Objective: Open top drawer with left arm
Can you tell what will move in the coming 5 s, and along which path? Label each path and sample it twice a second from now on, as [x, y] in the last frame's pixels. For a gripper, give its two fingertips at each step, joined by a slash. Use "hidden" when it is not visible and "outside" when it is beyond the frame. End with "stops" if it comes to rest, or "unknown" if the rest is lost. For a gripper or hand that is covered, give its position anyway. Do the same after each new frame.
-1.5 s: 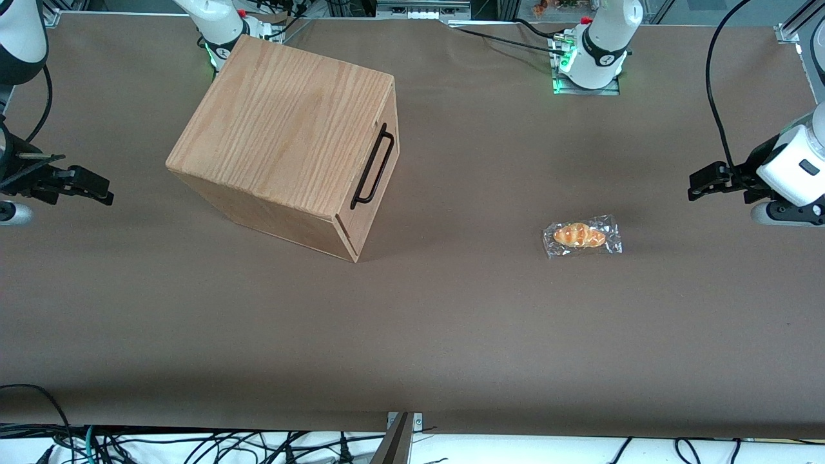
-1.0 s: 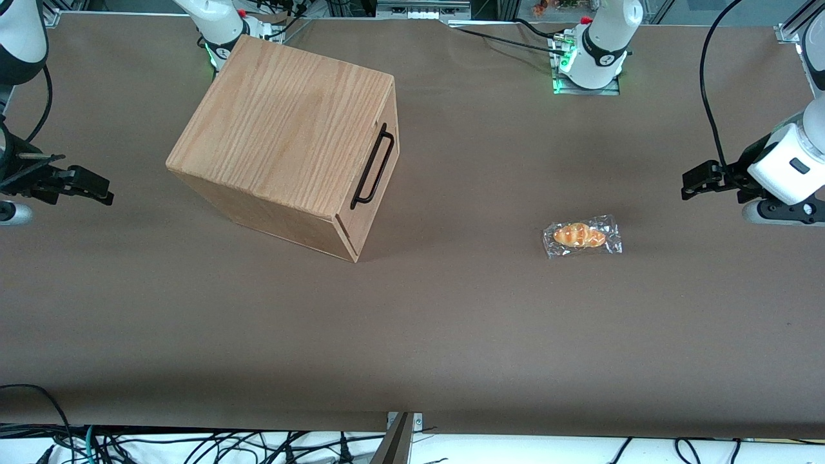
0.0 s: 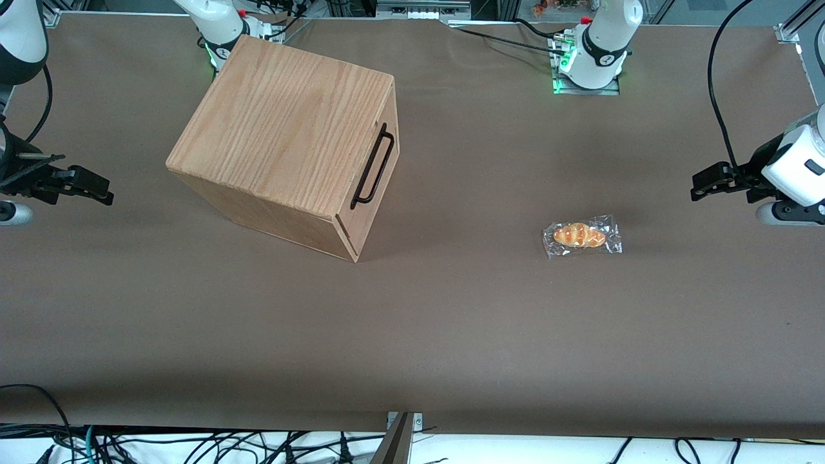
gripper: [696, 195]/[748, 197] [696, 196]/[748, 197] [687, 196]/[739, 198] [649, 192]/[700, 198] [581, 175]/[630, 184] [537, 164]/[585, 172] [479, 154]/[525, 158] [434, 152]/[478, 155] [410, 155]/[453, 157] [388, 160]/[429, 162] [384, 162]/[424, 165]

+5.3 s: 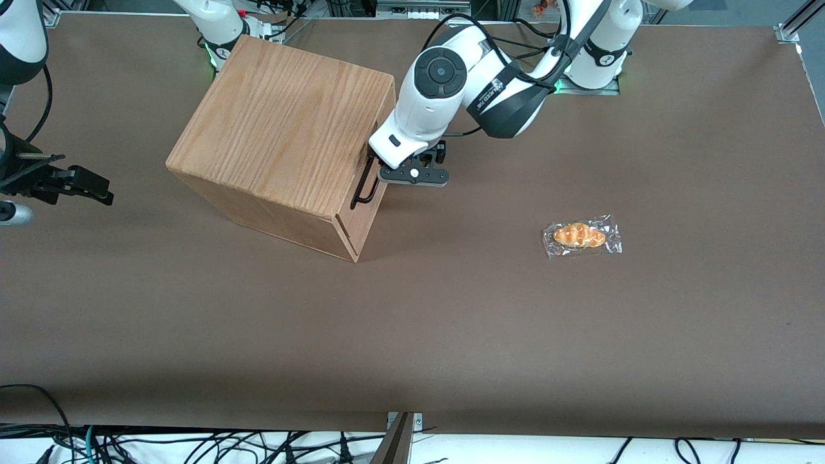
wooden top drawer with black handle: [314, 147] [314, 147] [314, 147] [314, 147] [314, 147] [318, 148] [328, 151] [340, 155] stops
gripper: [382, 161]/[421, 164] [380, 160]/[420, 163] [380, 160]/[419, 165] [381, 162]/[420, 167] [381, 163]/[420, 168] [385, 166]/[424, 171] [391, 169]/[430, 174] [405, 176]/[445, 180] stops

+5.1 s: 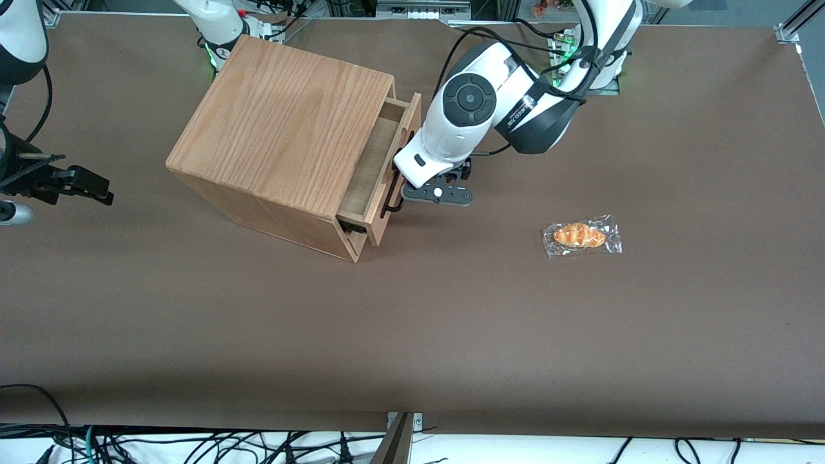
wooden top drawer with black handle: [344, 156] [344, 156] [350, 158] [358, 161] [364, 162] stops
gripper: [406, 173]/[446, 178] [408, 174]/[448, 179] [413, 178]/[452, 181] [421, 183]/[461, 185] [428, 186]/[468, 188] [432, 185]/[472, 188] [432, 184]/[472, 188] [454, 172]/[497, 175] [518, 208]/[561, 203] [587, 222]/[634, 216] [617, 223]/[666, 220]

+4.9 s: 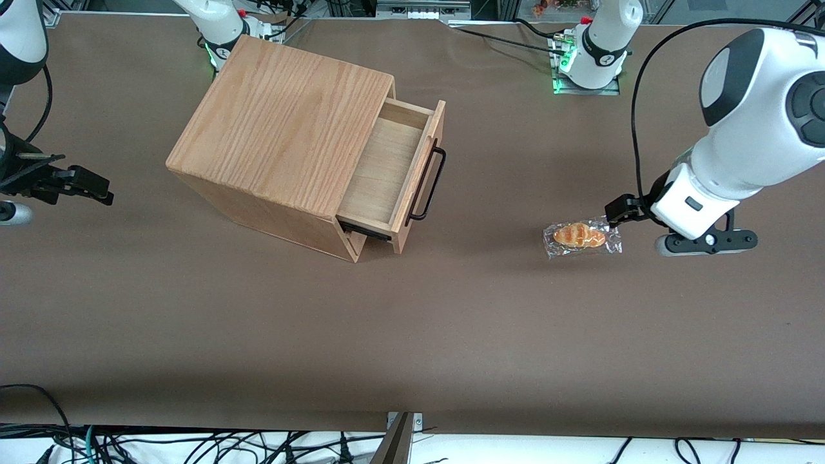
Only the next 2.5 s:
gripper: [613, 223]/[661, 220] [643, 224]/[693, 223] [676, 223]/[728, 222] [679, 225]/[730, 226] [673, 214]/[724, 216] [675, 205]/[727, 207]

